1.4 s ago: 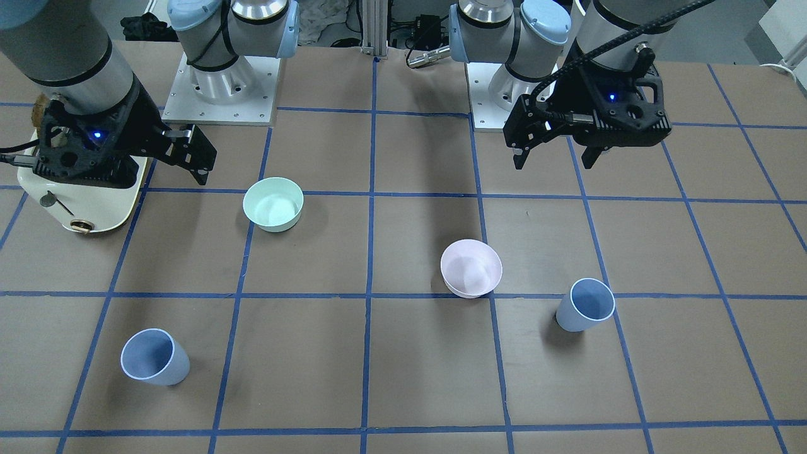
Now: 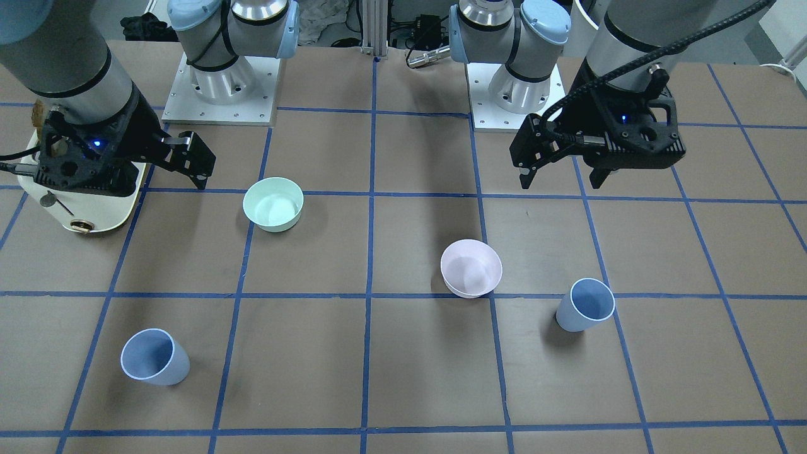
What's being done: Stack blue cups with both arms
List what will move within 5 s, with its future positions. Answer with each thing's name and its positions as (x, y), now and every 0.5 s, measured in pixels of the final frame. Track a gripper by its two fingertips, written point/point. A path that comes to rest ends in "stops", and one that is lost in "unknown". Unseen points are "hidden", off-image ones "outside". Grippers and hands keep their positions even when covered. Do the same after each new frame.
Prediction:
blue cup: (585, 305) (585, 305) (585, 305) (585, 305) (585, 305) (577, 314) (564, 329) (535, 338) (471, 340) (407, 341) (368, 342)
blue cup: (155, 357) (155, 357) (155, 357) (155, 357) (155, 357) (155, 357) (155, 357) (154, 353) (149, 340) (145, 326) (160, 316)
robot's left gripper: (589, 185)/(525, 185) (588, 181)/(524, 181) (587, 192)/(524, 192) (594, 267)/(540, 269) (587, 296)/(542, 297) (573, 296)/(554, 296) (565, 306)/(563, 306) (516, 335)/(513, 335) (414, 327)/(412, 327) (359, 330)/(357, 330) (355, 328)/(339, 328)
robot's right gripper: (203, 186)/(140, 180) (201, 193)/(138, 187) (200, 192)/(136, 185) (195, 208)/(131, 201) (145, 288)/(81, 285) (138, 345)/(79, 343) (154, 359)/(100, 358) (156, 358)/(112, 357) (137, 353)/(132, 352) (120, 331)/(118, 331) (123, 309)/(121, 309)

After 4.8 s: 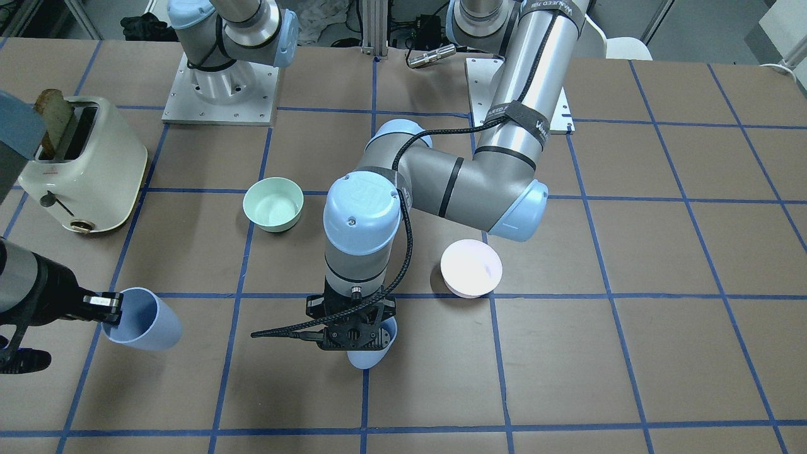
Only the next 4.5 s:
blue cup: (143, 319) (184, 312) (230, 308) (288, 312) (346, 316) (350, 319) (351, 325) (353, 336) stops
robot's left gripper: (351, 330)/(348, 330) (376, 315)/(332, 315) (453, 229)/(391, 228) (507, 185)/(446, 184) (532, 191)/(471, 190) (537, 178)/(475, 176) (545, 178)/(485, 177) stops
robot's right gripper: (119, 318)/(116, 318) (136, 307)/(133, 307) (217, 299)/(214, 298) (316, 282)/(313, 281) (328, 307)/(325, 306) (329, 307)/(327, 307) (333, 314)/(326, 312) (344, 314)/(293, 299) (298, 267)/(236, 261) (227, 189)/(164, 187)

